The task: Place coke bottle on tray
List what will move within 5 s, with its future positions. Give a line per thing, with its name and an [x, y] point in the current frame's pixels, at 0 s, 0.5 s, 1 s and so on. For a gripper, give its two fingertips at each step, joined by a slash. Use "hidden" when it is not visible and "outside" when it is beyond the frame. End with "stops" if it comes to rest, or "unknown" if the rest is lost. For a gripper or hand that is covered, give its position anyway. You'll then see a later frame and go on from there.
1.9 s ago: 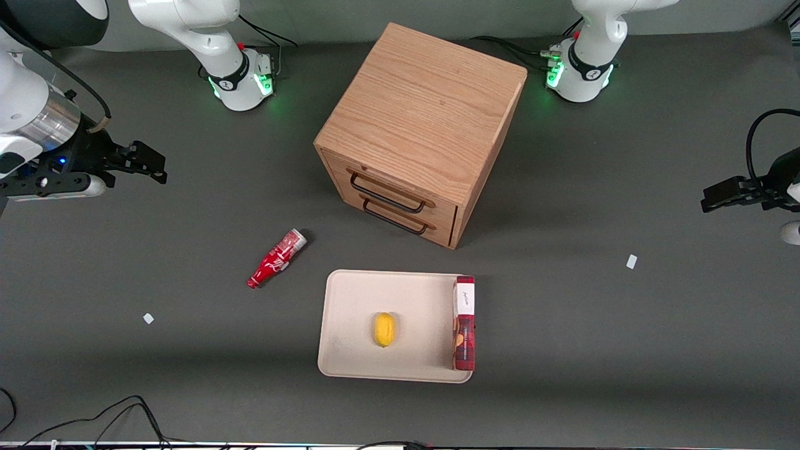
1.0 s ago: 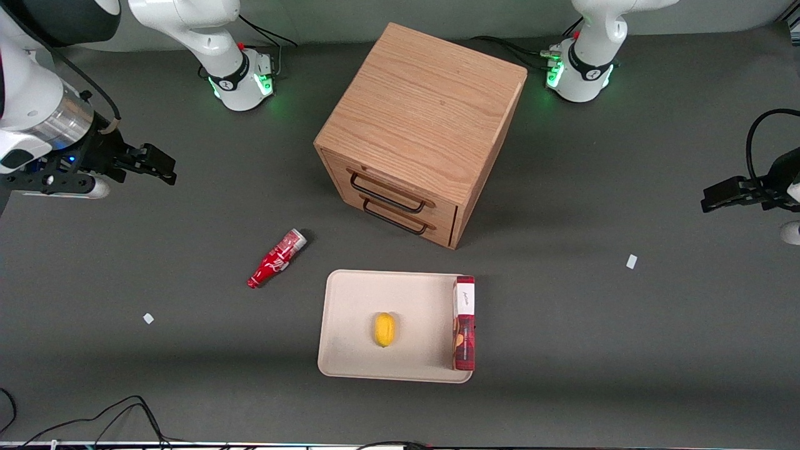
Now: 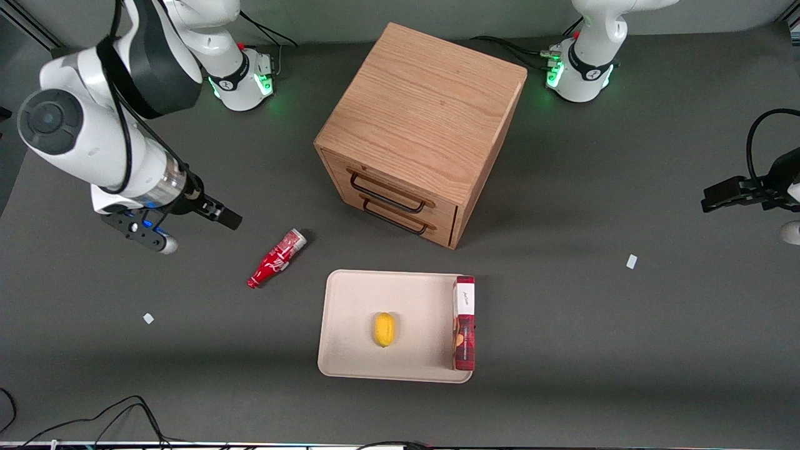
red coke bottle: [278, 257] [278, 257] [278, 257] [278, 257] [278, 257] [278, 257] [278, 258] [278, 258] [269, 253] [242, 228] [230, 218]
gripper: [201, 205]/[237, 224] [233, 214]/[261, 237] [263, 227]/[287, 250] [269, 234]/[292, 256] [266, 244]/[287, 266] [268, 245]/[289, 268] [271, 247]/[289, 267] [274, 251]/[286, 264] [268, 249]/[281, 263] [237, 222]/[253, 236] [203, 192]/[224, 207]

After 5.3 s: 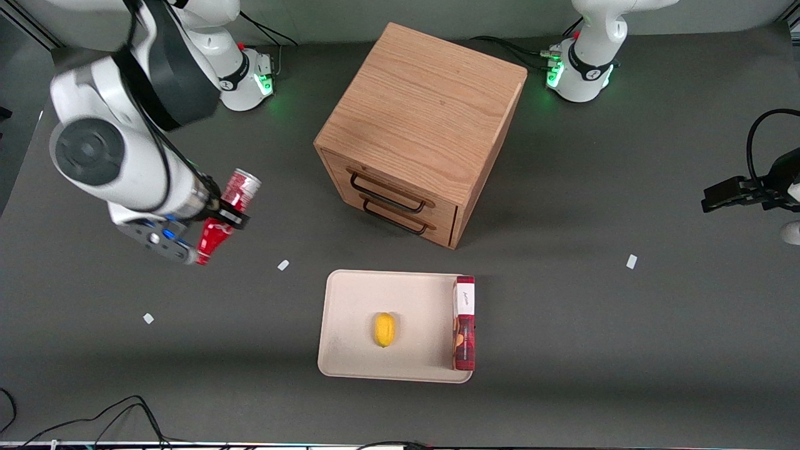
red coke bottle: [226, 216] [289, 248] [320, 283] [332, 300] [337, 307] stops
gripper: [219, 206]/[241, 219] [279, 248]/[302, 251] [308, 284]/[329, 286] [322, 296]/[342, 298] [328, 302]/[348, 304] [323, 308]/[347, 310] [316, 309]/[350, 312] [313, 313]/[347, 316] [268, 286]/[306, 291] [199, 235]/[242, 237] [162, 220]/[207, 216]

